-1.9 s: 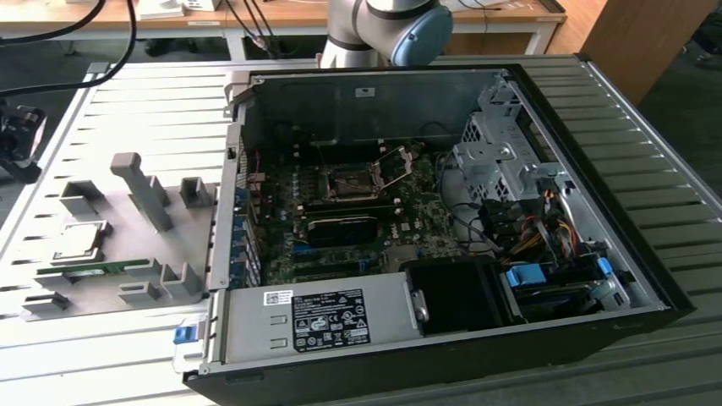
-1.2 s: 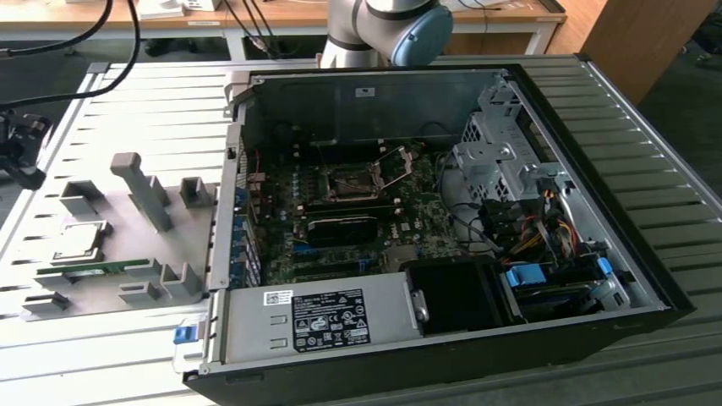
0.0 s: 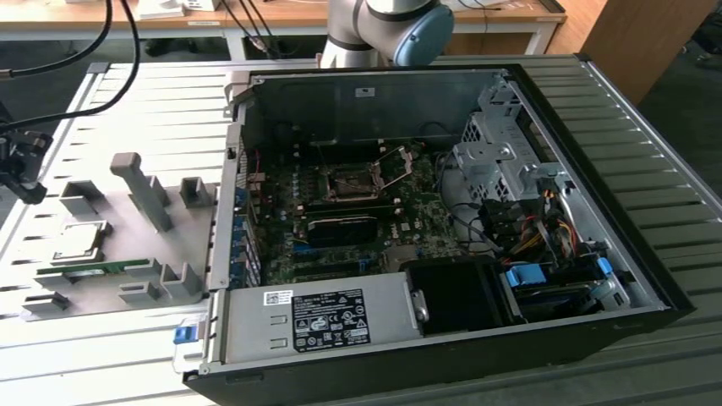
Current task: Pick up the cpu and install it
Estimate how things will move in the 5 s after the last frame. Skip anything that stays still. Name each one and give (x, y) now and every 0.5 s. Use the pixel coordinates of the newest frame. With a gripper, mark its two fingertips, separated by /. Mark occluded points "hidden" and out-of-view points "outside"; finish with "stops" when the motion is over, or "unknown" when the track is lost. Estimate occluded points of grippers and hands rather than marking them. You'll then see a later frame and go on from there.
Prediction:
gripper: (43, 216)/(42, 216) (43, 218)/(43, 218) (50, 221)/(38, 221) (61, 221)/(29, 223) (64, 222)/(27, 224) (65, 223)/(28, 225) (66, 225)/(30, 227) (68, 227)/(31, 228) (69, 228)/(33, 230) (70, 230)/(34, 231) (74, 231)/(32, 232)

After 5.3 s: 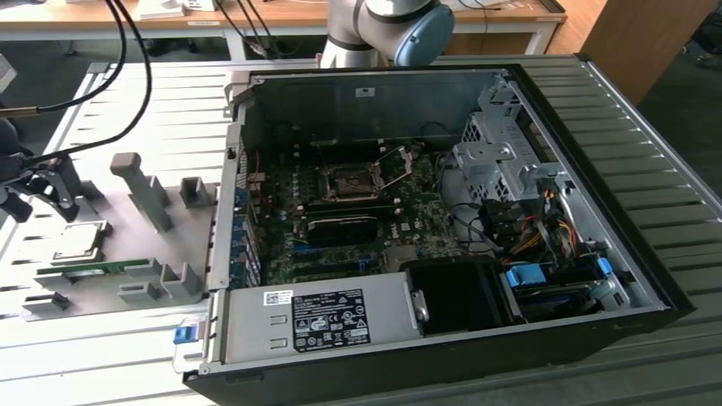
gripper: (76, 232)/(34, 234) (79, 235)/(37, 237) (83, 239)/(42, 241) (86, 241)/(45, 245) (90, 244)/(49, 249) (96, 247)/(50, 252) (99, 249)/(54, 254) (100, 249)/(55, 254) (101, 250)/(57, 255) stops

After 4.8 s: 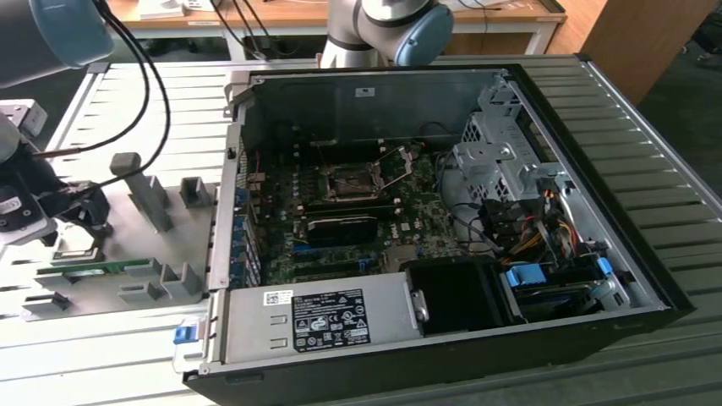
silver square CPU: (78, 240) (78, 240) (78, 239) (77, 238) (76, 237) (72, 234) (70, 231) (67, 229) (65, 227) (62, 224) (57, 219)
gripper: (104, 252)/(60, 257) (106, 252)/(62, 257) (106, 253)/(64, 258) (104, 254)/(68, 258) (101, 252)/(67, 256) (98, 250)/(64, 254) (95, 247)/(61, 251) (93, 245)/(58, 249) (92, 243)/(56, 247) (89, 240)/(53, 244) (84, 235)/(48, 239)

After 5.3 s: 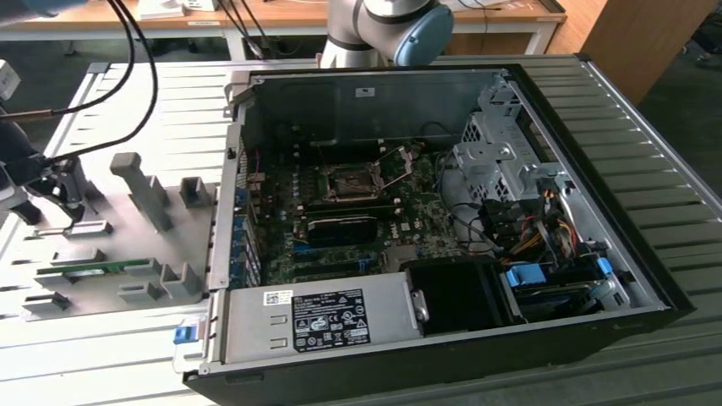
silver square CPU: (54, 215) (51, 212) (47, 208) (44, 205) (40, 201) (37, 198) (34, 195) (32, 194) (30, 192) (28, 189) (25, 187)
gripper: (81, 233)/(45, 237) (79, 230)/(42, 234) (75, 226)/(37, 230) (70, 221)/(32, 225) (66, 218)/(28, 221) (63, 214)/(24, 218) (60, 212)/(21, 215) (60, 211)/(20, 215) (58, 209)/(18, 213) stops

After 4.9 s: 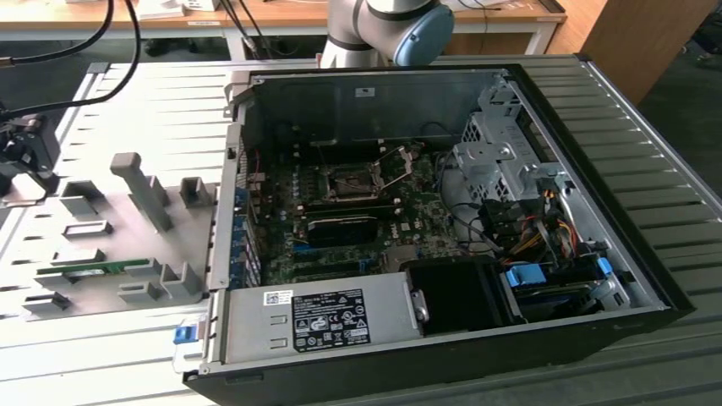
silver square CPU: (26, 187) (24, 185) (21, 182) (17, 178) (14, 174) (10, 170) (7, 166) (4, 163) (2, 159) (0, 155) (0, 152)
gripper: (55, 206)/(15, 210) (53, 204)/(12, 208) (50, 201)/(9, 205) (46, 196)/(4, 200) (42, 193)/outside (39, 190)/outside (34, 185)/outside (30, 181)/outside (27, 178)/outside (24, 175)/outside (21, 171)/outside

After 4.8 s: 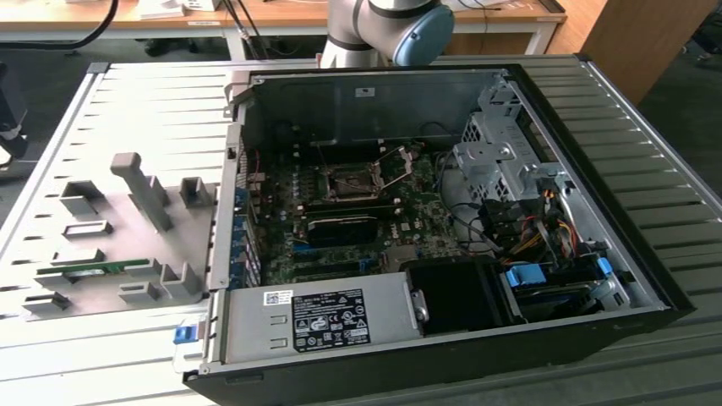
gripper: (22, 173)/outside (18, 169)/outside (15, 166)/outside (11, 162)/outside (7, 158)/outside (3, 153)/outside outside outside outside stops

